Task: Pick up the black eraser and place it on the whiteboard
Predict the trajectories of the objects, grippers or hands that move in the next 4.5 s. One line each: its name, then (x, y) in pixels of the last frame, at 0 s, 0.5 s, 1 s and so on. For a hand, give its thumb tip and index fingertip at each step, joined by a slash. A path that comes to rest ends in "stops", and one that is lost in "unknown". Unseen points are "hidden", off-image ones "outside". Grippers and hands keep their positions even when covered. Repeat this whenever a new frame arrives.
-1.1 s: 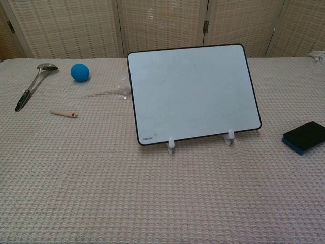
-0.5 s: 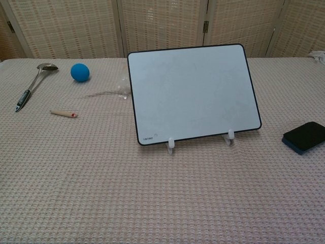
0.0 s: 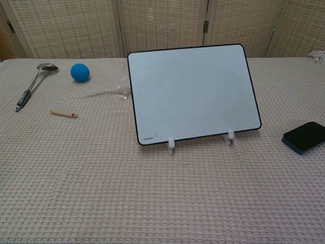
black eraser with blue base: (306, 137) (306, 137) (305, 135) (286, 115) (247, 93) (215, 86) stops
five-fingered robot hand: outside (324, 144)/(298, 116) (319, 147)/(296, 124) (294, 128)/(278, 106) (253, 106)/(242, 81) (222, 98)/(212, 74) (220, 98)/(207, 66) (229, 101)/(212, 49) (240, 101)/(224, 43) outside

